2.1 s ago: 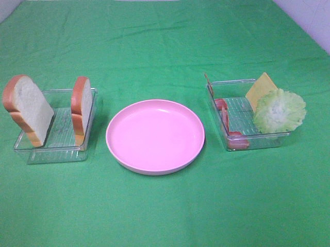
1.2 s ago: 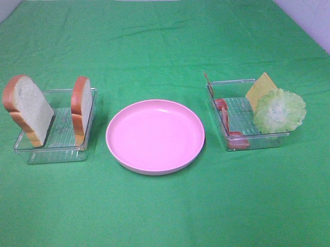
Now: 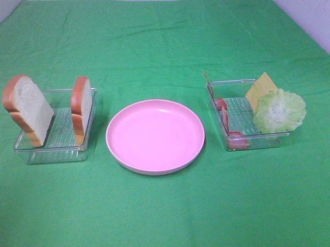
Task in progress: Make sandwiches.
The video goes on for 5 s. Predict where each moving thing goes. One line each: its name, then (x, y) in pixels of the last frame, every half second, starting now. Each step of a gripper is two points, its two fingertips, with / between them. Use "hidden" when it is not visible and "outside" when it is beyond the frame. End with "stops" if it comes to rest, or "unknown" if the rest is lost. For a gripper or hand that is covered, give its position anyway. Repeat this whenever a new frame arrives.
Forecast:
white bread slice: (81, 110) (81, 110) (81, 110) (81, 110) (81, 110) (82, 110) (82, 110) (78, 92) (99, 66) (144, 83) (157, 105)
left gripper: outside outside outside outside (45, 96)/(85, 92) (63, 103)/(95, 100) (74, 100)/(90, 100) (66, 78)/(82, 80) (81, 51)/(97, 51) (123, 70)/(138, 68) (137, 92)/(151, 90)

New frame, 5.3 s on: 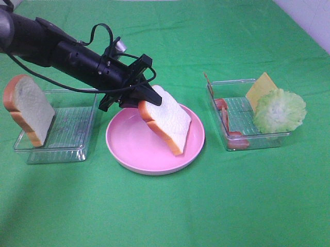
white bread slice: (165, 119) (168, 119) (162, 125) (153, 128) (152, 133) stops
left gripper: (146, 106)/(160, 104) (149, 106)/(165, 104) (141, 113)/(167, 104) (126, 121)/(153, 119) (113, 83)/(144, 87) (98, 35)/(133, 40) outside outside outside outside outside

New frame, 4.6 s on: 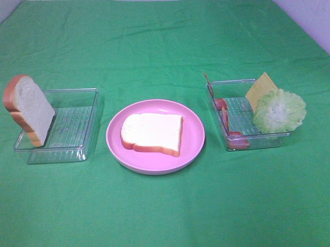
green lettuce leaf: (279, 112) (279, 112) (279, 112) (279, 112) (279, 112) (279, 112) (279, 112) (277, 111) (280, 104) (273, 81) (208, 68)
right gripper: outside outside outside (304, 89)/(326, 92) (290, 85)/(320, 93) (294, 87)/(321, 102) (287, 99)/(309, 111) (288, 102)/(296, 108) (292, 93)/(295, 96) (281, 69)/(284, 72) (212, 56)/(215, 60)

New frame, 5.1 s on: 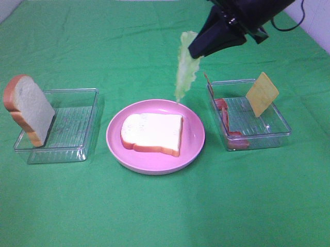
green lettuce leaf: (187, 66) (131, 84) (117, 102) (124, 120) (136, 130) (147, 135) stops
right gripper: (190, 54)/(193, 58) (135, 69)/(137, 73) (122, 88)/(124, 92) (130, 108)/(132, 113) (143, 121)/(152, 124) (153, 121)/(174, 124) (162, 98)/(196, 103) (212, 93)/(247, 95) (221, 106)/(254, 105) (220, 115)/(244, 114) (223, 118)/(233, 118)

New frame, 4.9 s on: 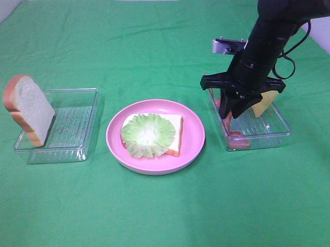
bacon strip: (233, 131) (233, 121) (224, 97) (180, 87) (130, 93) (115, 110) (124, 125) (137, 132) (142, 136) stops
right gripper: (223, 118)/(235, 118) (228, 109)/(230, 109) (224, 82)/(227, 82) (180, 69)/(183, 71) (129, 72)/(132, 76) (113, 90)/(115, 93) (122, 107)/(129, 111) (137, 116)/(156, 120) (159, 104)/(185, 108) (188, 75)/(215, 77) (211, 51)/(239, 51)

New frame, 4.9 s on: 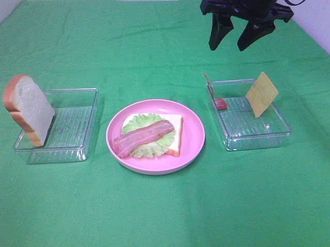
bacon strip: (214, 95) (214, 95) (214, 95) (214, 95) (214, 95) (214, 95) (214, 95) (214, 95) (214, 95) (209, 61) (175, 41)
right gripper: (212, 50)/(241, 50) (204, 57)/(230, 57) (200, 71)/(226, 71) (198, 70)/(223, 71) (193, 72)/(219, 72) (195, 74)/(220, 74) (197, 83)/(219, 82) (202, 86)/(216, 85) (209, 85)/(211, 85) (212, 49)/(214, 49) (181, 26)/(184, 28)

